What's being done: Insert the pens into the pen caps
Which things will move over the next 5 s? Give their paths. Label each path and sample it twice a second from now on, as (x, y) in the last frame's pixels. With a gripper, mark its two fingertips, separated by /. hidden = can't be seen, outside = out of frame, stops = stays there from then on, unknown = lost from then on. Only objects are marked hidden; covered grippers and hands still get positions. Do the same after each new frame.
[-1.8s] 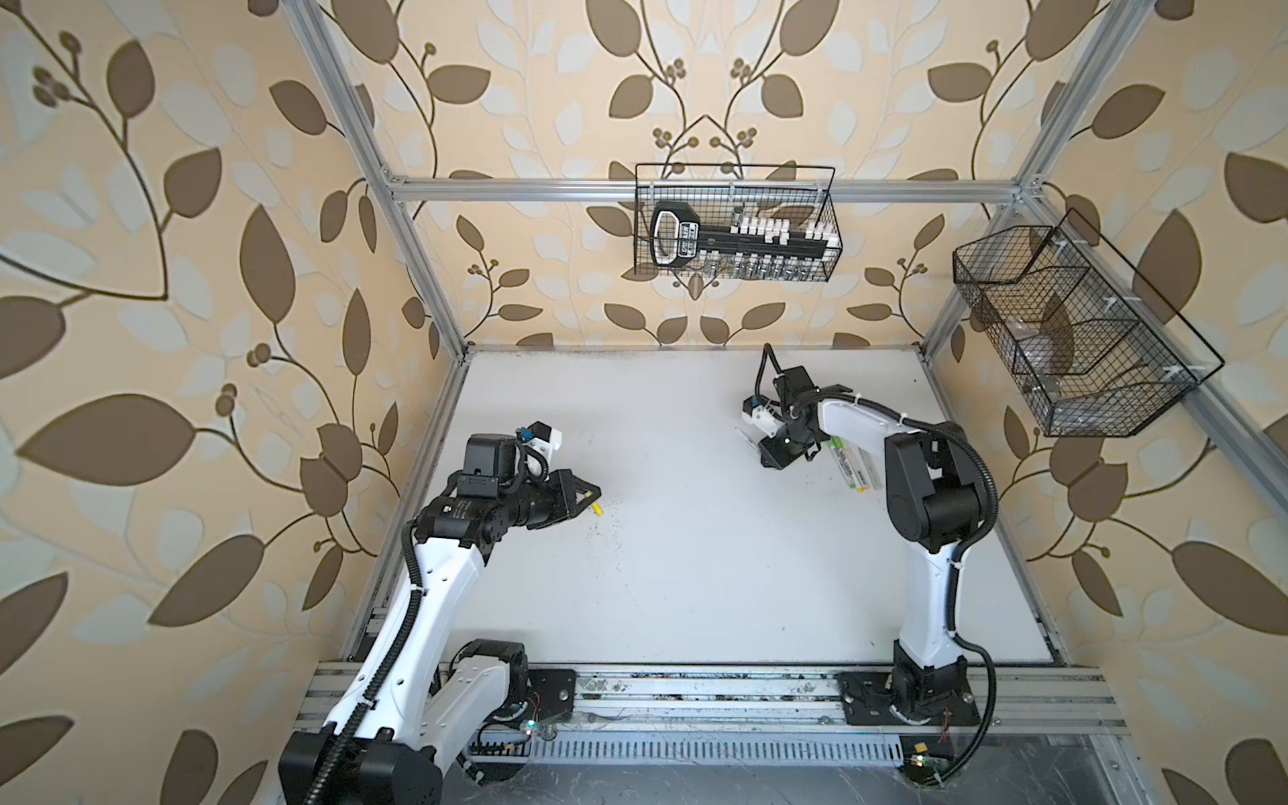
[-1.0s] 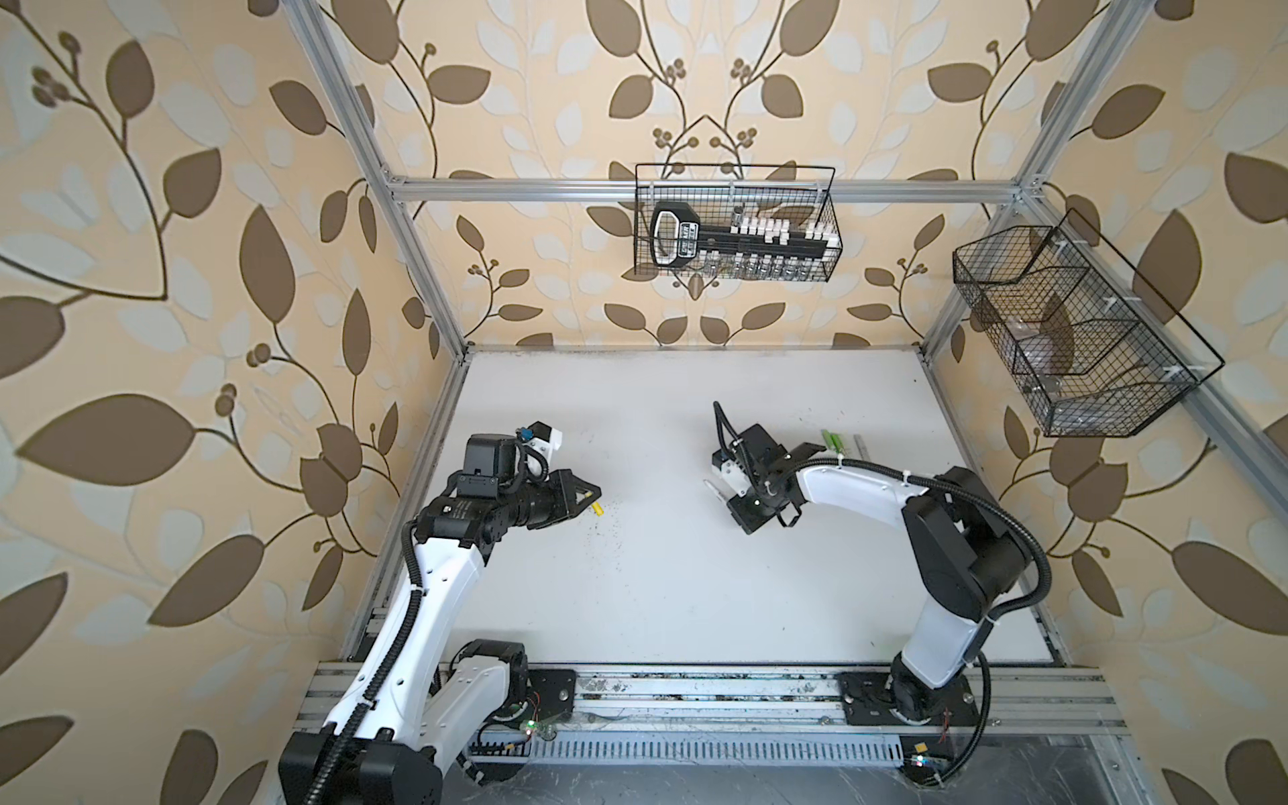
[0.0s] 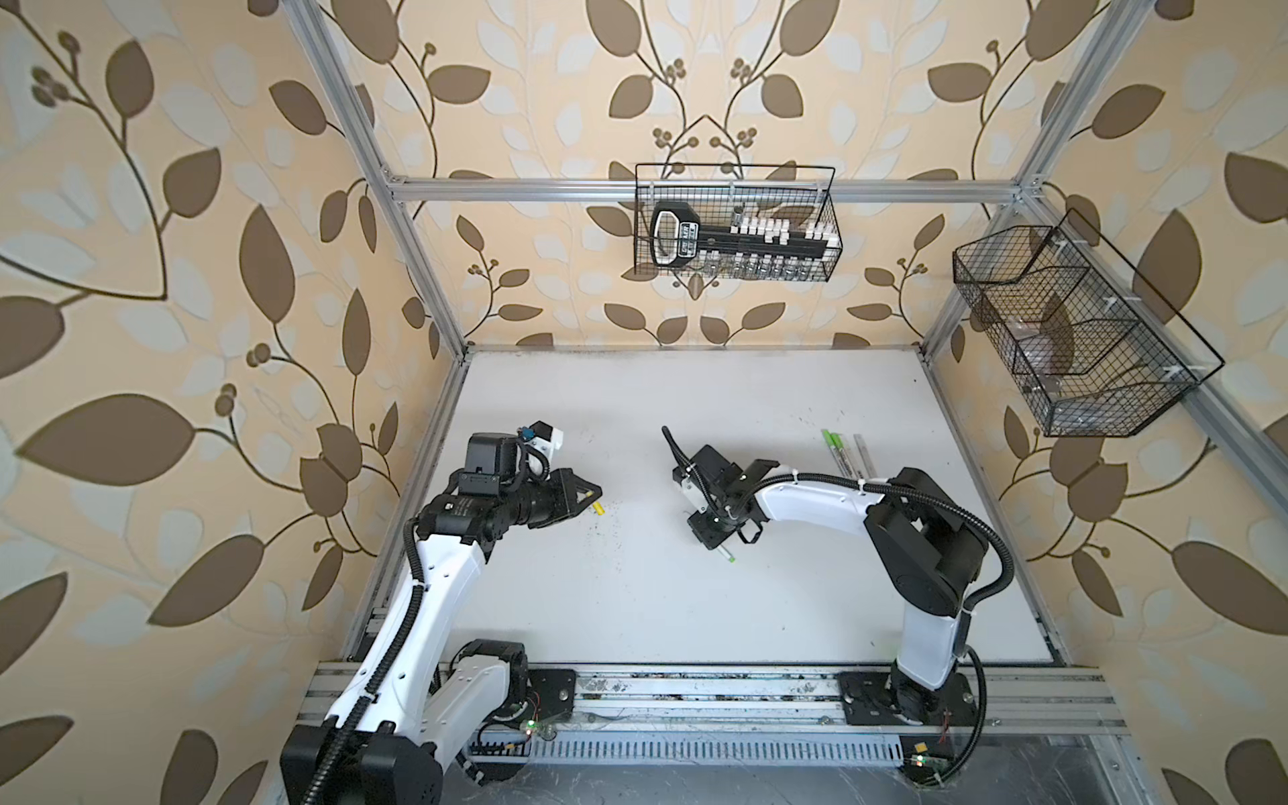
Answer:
yellow pen cap: (598, 507) (609, 484) (617, 468) stops
white pen: (708, 533) (689, 531) (673, 526) (665, 517) (656, 508) (654, 505) (656, 505) (658, 500) (659, 505) (660, 512) (663, 515)
robot's left gripper: (595, 493)/(599, 491) (600, 473)/(604, 471) (619, 450)/(621, 449) stops
robot's right gripper: (702, 534)/(706, 531) (691, 526)/(693, 525) (661, 524)/(662, 522) (650, 516)/(651, 514) (650, 505)/(652, 503) (651, 503)/(652, 501) (653, 503)/(654, 501) (654, 497)/(655, 495) (660, 495)/(662, 494) (655, 510)/(656, 508) (659, 513)/(660, 511)

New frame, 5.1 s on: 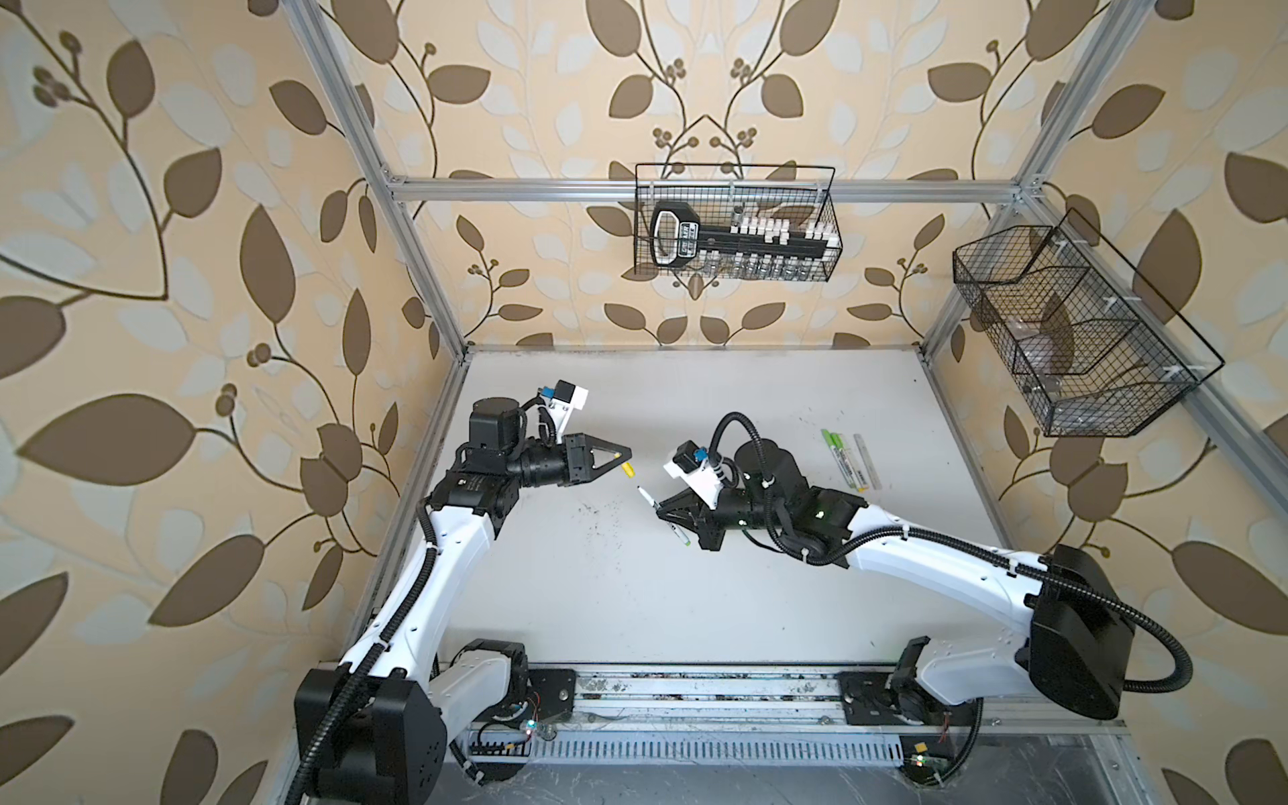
yellow pen cap: (628, 469) (630, 469) (630, 470) (630, 472) (631, 474) (634, 479) (634, 477) (634, 475) (631, 472) (630, 460) (641, 444)
white pen: (664, 515) (666, 511) (663, 510) (659, 508) (656, 507) (656, 507) (652, 503) (650, 500) (649, 498) (644, 488) (649, 474)
robot's right gripper: (659, 513)/(660, 511) (660, 509)/(661, 507) (655, 506)/(656, 504) (651, 502)/(652, 500) (651, 501)/(652, 499) (647, 498)/(649, 496) (643, 492)/(644, 491) (642, 490)/(643, 489) (638, 490)/(640, 488) (634, 486)/(636, 484) (642, 468)/(644, 467)

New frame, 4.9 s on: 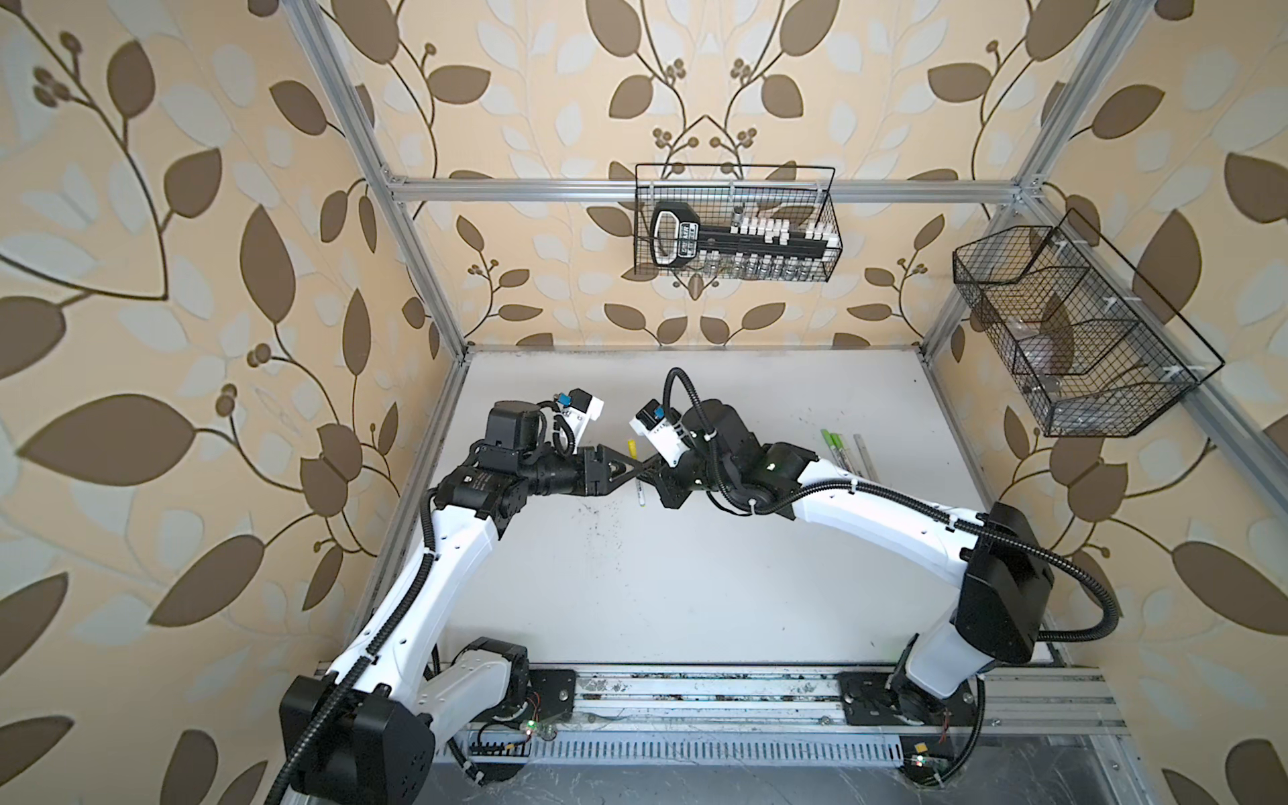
yellow pen cap: (632, 447) (702, 423) (775, 425) hidden hidden (908, 453) hidden hidden (865, 437) (815, 419) (815, 435)
white pen: (640, 477) (706, 453) (789, 461) (824, 457) (839, 459) (889, 474) (904, 477) (919, 480) (885, 466) (829, 449) (827, 461)
robot's right gripper: (638, 472)/(639, 471) (706, 447)/(708, 446) (792, 461)/(794, 460) (828, 454)/(829, 454) (831, 460)/(835, 459) (867, 446)/(898, 449) (898, 492)/(929, 506) (910, 493)/(918, 495) (882, 477)/(885, 478) (826, 453)/(830, 453) (826, 469)/(842, 466)

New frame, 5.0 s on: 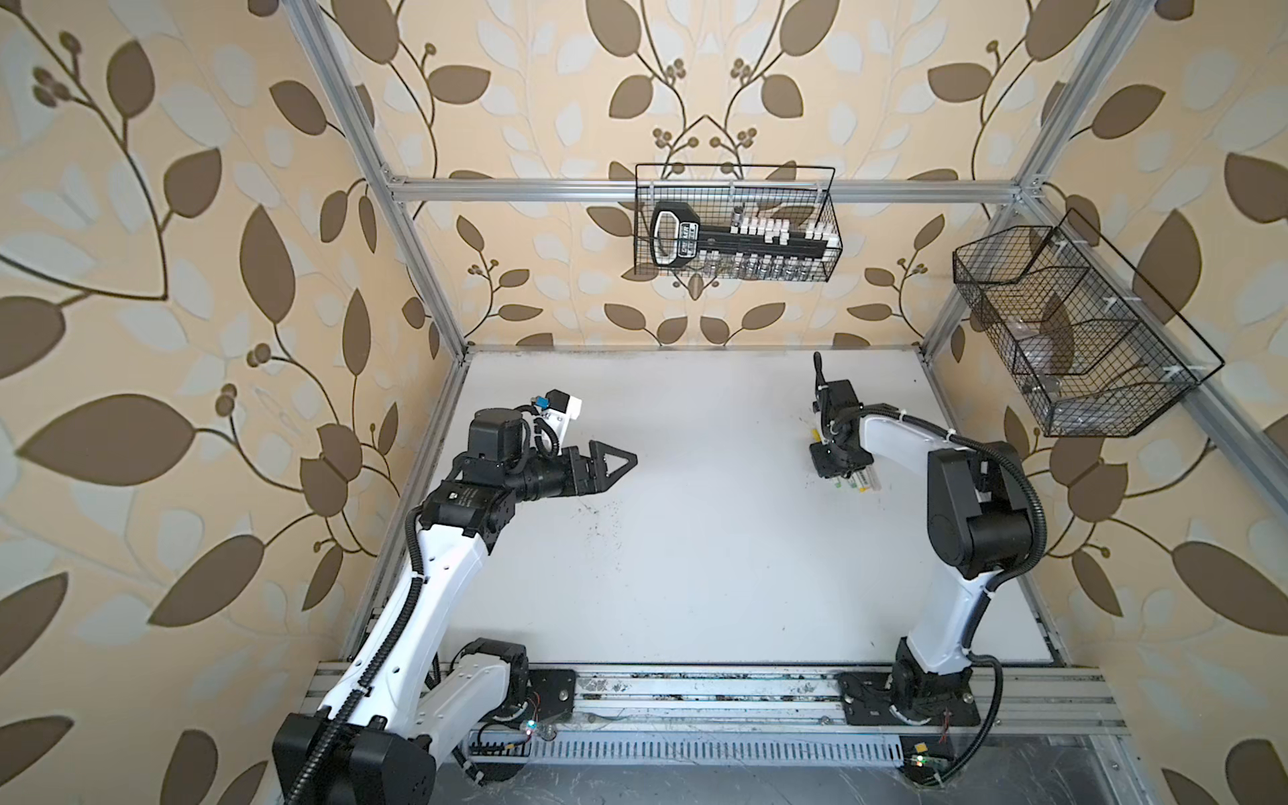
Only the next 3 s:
robot's left gripper: (603, 464)/(635, 459) (551, 464)/(597, 453) (487, 484)/(538, 470) (487, 478)/(536, 463) stops
robot's right gripper: (826, 469)/(842, 466) (804, 467)/(852, 456) (818, 458)/(868, 451) (836, 470)/(886, 470) stops

